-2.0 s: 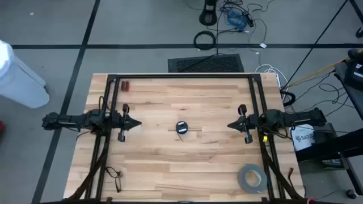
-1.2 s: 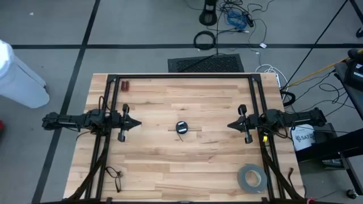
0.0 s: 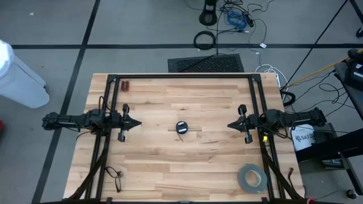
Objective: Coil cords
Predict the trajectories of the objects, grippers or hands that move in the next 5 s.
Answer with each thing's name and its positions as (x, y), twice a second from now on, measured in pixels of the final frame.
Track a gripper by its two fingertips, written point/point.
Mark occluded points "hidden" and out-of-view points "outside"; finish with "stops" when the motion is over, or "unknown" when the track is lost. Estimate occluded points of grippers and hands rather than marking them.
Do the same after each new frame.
robot's left gripper: (142, 123)/(142, 124) (142, 123)/(142, 124) (142, 123)/(142, 124) (142, 123)/(142, 124) (142, 123)/(142, 124) (139, 117)/(139, 117) (135, 109)/(135, 110) (143, 103)/(143, 104) (157, 118)/(157, 119) (164, 121)/(164, 122) (173, 133)/(173, 134)
robot's right gripper: (227, 126)/(227, 126) (227, 126)/(227, 126) (227, 126)/(227, 126) (227, 126)/(227, 126) (227, 126)/(227, 126) (227, 126)/(227, 126) (227, 126)/(227, 126) (227, 126)/(227, 126) (234, 124)/(234, 124) (226, 119)/(226, 119) (211, 135)/(211, 135)

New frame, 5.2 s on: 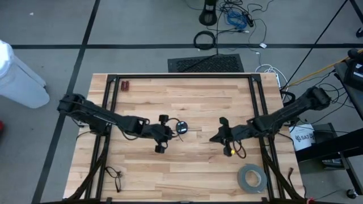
black wire spool: (181, 127) (181, 127) (181, 127) (181, 127) (181, 127) (182, 127) (183, 127) (185, 128) (186, 130) (188, 133) (190, 135)
robot's left gripper: (175, 133)/(174, 135) (177, 130)/(176, 134) (175, 128)/(173, 133) (179, 125)/(175, 131) (178, 122)/(174, 127) (180, 124)/(176, 128) (179, 125)/(178, 127) (180, 128)/(180, 128) (181, 129)/(181, 129) (185, 130)/(185, 130) (185, 133)/(185, 133)
robot's right gripper: (210, 141)/(210, 141) (205, 148)/(205, 148) (202, 147)/(202, 147) (202, 147)/(202, 147) (202, 147)/(202, 147) (203, 147)/(203, 147) (202, 146)/(202, 146) (202, 146)/(202, 146) (203, 139)/(203, 139) (201, 135)/(202, 130) (196, 137)/(197, 131)

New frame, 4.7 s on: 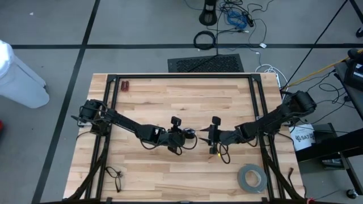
black wire spool: (189, 134) (190, 137) (191, 138) (191, 139) (192, 140) (193, 139) (194, 136) (195, 131) stops
robot's left gripper: (185, 131)/(185, 131) (185, 133)/(185, 133) (186, 135)/(186, 135) (187, 136)/(187, 136) (189, 136)/(189, 136) (189, 137)/(189, 140) (185, 137)/(186, 142) (184, 147)/(185, 151) (185, 137)/(190, 146) (186, 131)/(191, 140) (189, 132)/(192, 139)
robot's right gripper: (199, 137)/(200, 131) (196, 137)/(197, 131) (197, 137)/(197, 132) (197, 137)/(197, 132) (197, 137)/(197, 135) (197, 137)/(197, 137) (198, 134)/(198, 134) (202, 125)/(202, 125) stops

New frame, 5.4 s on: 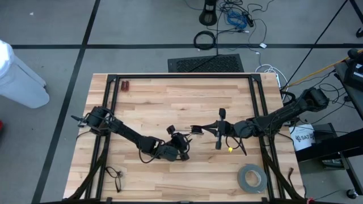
robot's left gripper: (190, 134)/(192, 138) (191, 137)/(191, 137) (200, 147)/(200, 147) (197, 142)/(197, 142) (172, 134)/(172, 134) (170, 138)/(170, 138) (178, 145)/(179, 147) (178, 151)/(181, 158) (185, 139)/(191, 147) (192, 138)/(198, 146) (194, 134)/(200, 141)
robot's right gripper: (202, 127)/(202, 127) (202, 127)/(202, 127) (202, 125)/(202, 125) (203, 127)/(203, 127) (203, 128)/(203, 128) (205, 123)/(205, 123) stops

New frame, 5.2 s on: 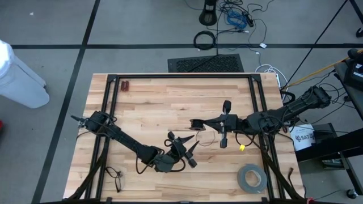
black wire spool: (197, 125) (196, 125) (196, 123) (195, 120) (195, 120) (198, 124) (209, 128) (219, 129) (223, 129) (222, 126) (221, 124)
robot's left gripper: (195, 135)/(199, 140) (197, 137)/(198, 139) (198, 141)/(198, 141) (207, 146)/(207, 146) (186, 143)/(186, 143) (175, 147)/(175, 147) (179, 132)/(179, 132) (192, 136)/(192, 136) (209, 145)/(209, 145) (203, 136)/(204, 138) (193, 141)/(197, 150)
robot's right gripper: (203, 122)/(203, 122) (202, 123)/(202, 123) (202, 122)/(202, 122) (201, 117)/(201, 117) (201, 118)/(201, 118) (203, 122)/(203, 122) (215, 125)/(215, 125) (224, 126)/(224, 126) (228, 125)/(228, 125) (228, 123)/(228, 123) (227, 122)/(227, 122)

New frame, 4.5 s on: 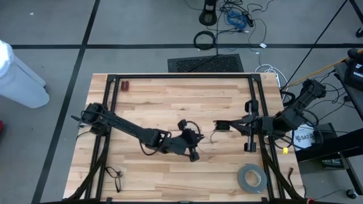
black wire spool: (222, 126) (221, 124) (217, 121) (214, 119) (214, 119) (214, 119) (210, 113) (205, 112) (206, 115) (208, 118) (216, 119)
robot's left gripper: (203, 136)/(204, 138) (193, 141)/(197, 150) (198, 135)/(203, 144) (205, 134)/(209, 143) (207, 132)/(209, 136) (208, 130)/(208, 130) (216, 134)/(216, 135) (214, 141)/(214, 141) (189, 128)/(189, 128) (182, 130)/(182, 130) (178, 138)/(181, 143)
robot's right gripper: (228, 123)/(228, 123) (227, 122)/(227, 122) (222, 120)/(222, 120) (221, 117)/(221, 117) (221, 117)/(221, 117) (221, 117)/(221, 117) (217, 112)/(217, 112) (212, 111)/(212, 111) (213, 114)/(213, 114) (215, 117)/(215, 117) (223, 117)/(223, 117)

